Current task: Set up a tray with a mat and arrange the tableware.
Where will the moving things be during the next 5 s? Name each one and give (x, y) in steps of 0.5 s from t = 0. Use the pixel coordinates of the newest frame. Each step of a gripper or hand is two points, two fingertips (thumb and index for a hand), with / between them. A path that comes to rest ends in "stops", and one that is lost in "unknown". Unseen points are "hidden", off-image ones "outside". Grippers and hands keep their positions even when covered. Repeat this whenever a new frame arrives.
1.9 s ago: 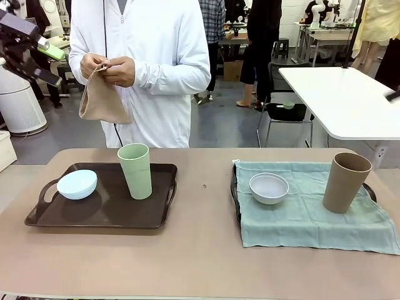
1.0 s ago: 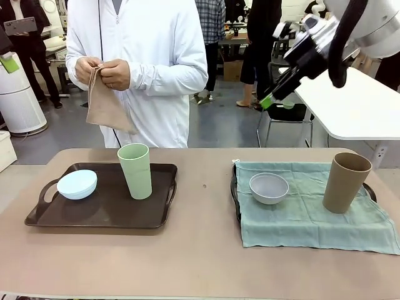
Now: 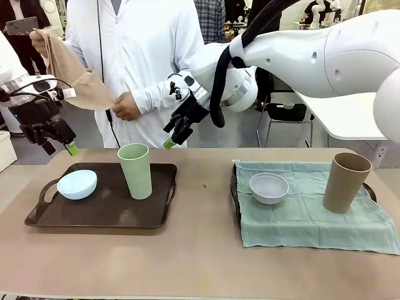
beige cloth mat: (78, 80) (78, 78) (87, 87) (92, 92) (94, 97) (96, 103) (99, 105) (102, 107) (103, 107) (102, 104) (104, 96)
hand on the left: (47, 31)/(44, 37) (52, 25)/(52, 31) (69, 36)/(70, 43) (71, 39)/(73, 45) (74, 38)/(71, 43) (78, 36)/(70, 41) (79, 41)/(76, 46) (78, 42)/(79, 48) (79, 44)/(82, 50) (87, 49)/(90, 54) (62, 41)/(65, 49)
hand on the right: (115, 102)/(111, 109) (102, 100)/(99, 105) (82, 53)/(79, 58) (77, 43)/(74, 49) (75, 42)/(73, 47) (73, 41)/(71, 44) (80, 43)/(78, 47) (84, 45)/(78, 49) (91, 48)/(83, 52) (100, 52)/(96, 56) (125, 48)/(126, 55)
robot's left gripper: (74, 154)/(54, 154) (73, 152)/(52, 152) (69, 149)/(47, 150) (72, 153)/(49, 153) (69, 161)/(45, 160) (70, 168)/(46, 165) (72, 175)/(49, 171) (74, 179)/(50, 176) (72, 189)/(63, 188) (69, 188)/(67, 188) (68, 185)/(67, 185)
robot's right gripper: (165, 133)/(165, 148) (164, 137)/(165, 150) (164, 150)/(167, 162) (162, 153)/(165, 165) (157, 161)/(159, 174) (152, 169)/(154, 182) (148, 164)/(149, 179) (139, 167)/(140, 181) (137, 172)/(137, 180) stops

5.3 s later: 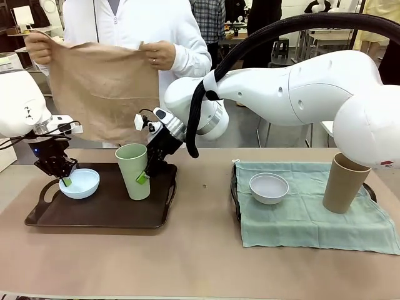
light blue bowl: (79, 183) (79, 177) (60, 133) (54, 118) (56, 119) (56, 119) (56, 119) (56, 119) (56, 119) (57, 126) (63, 143)
light green cup: (134, 171) (135, 159) (127, 125) (123, 114) (123, 114) (123, 114) (123, 114) (123, 114) (123, 114) (123, 119) (125, 138)
beige cloth mat: (105, 92) (104, 77) (113, 111) (106, 159) (98, 193) (98, 206) stops
hand on the left: (47, 36)/(49, 45) (38, 29)/(42, 38) outside (15, 189)/(23, 191) (19, 199)/(15, 211) (38, 182)/(20, 196) outside outside (98, 147)/(93, 155) (111, 148)/(109, 157) (113, 147)/(112, 156)
hand on the right: (140, 46)/(144, 54) (160, 36)/(161, 43) (170, 81)/(170, 89) (168, 155)/(168, 162) (160, 201)/(156, 209) (175, 182)/(169, 191) (179, 152)/(176, 158) (181, 133)/(181, 138) (196, 146)/(201, 151) (197, 149)/(201, 156) (199, 150)/(203, 157)
robot's left gripper: (68, 185)/(66, 185) (66, 178)/(65, 178) (46, 125)/(45, 125) (41, 120)/(39, 120) (42, 121)/(40, 120) (42, 121)/(40, 120) (42, 121)/(40, 120) (42, 121)/(40, 120) (42, 121)/(40, 120) (42, 121)/(40, 120) (54, 153)/(53, 153)
robot's right gripper: (136, 173)/(137, 180) (137, 157)/(139, 169) (128, 115)/(129, 130) (129, 114)/(130, 129) (128, 113)/(130, 129) (128, 113)/(130, 129) (128, 113)/(130, 129) (128, 113)/(130, 129) (128, 113)/(130, 129) (128, 113)/(130, 129) (127, 143)/(130, 158)

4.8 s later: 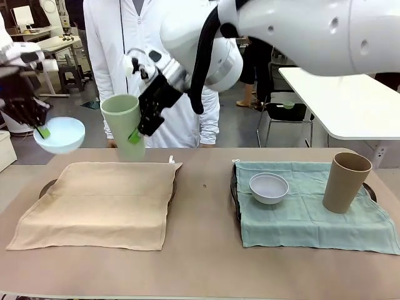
light blue bowl: (59, 135) (69, 154) (76, 174) (83, 184) (84, 188) (83, 190) stops
light green cup: (124, 126) (126, 155) (131, 167) (134, 175) stops
hand on the left: (116, 146)/(114, 156) (109, 148)/(108, 156) (110, 149)/(108, 158) (108, 149)/(105, 159) outside outside outside outside outside outside (106, 133)/(111, 139)
hand on the right: (201, 150)/(205, 157) (195, 150)/(199, 157) outside outside outside outside outside outside (181, 149)/(184, 157) (184, 149)/(188, 157) (176, 126)/(177, 137)
robot's left gripper: (45, 135)/(44, 135) (57, 157)/(55, 156) (63, 176)/(62, 176) (70, 184)/(69, 184) (78, 192)/(69, 191) (82, 191)/(63, 188) (75, 187)/(54, 183) (56, 173)/(34, 169) (51, 141)/(29, 134) stops
robot's right gripper: (129, 124)/(131, 139) (128, 154)/(131, 169) (133, 167)/(137, 180) (136, 173)/(140, 187) (137, 174)/(143, 189) (140, 175)/(145, 191) (150, 165)/(153, 179) (162, 159)/(161, 171) (204, 143)/(185, 142) (244, 147)/(216, 153) (232, 146)/(204, 147)

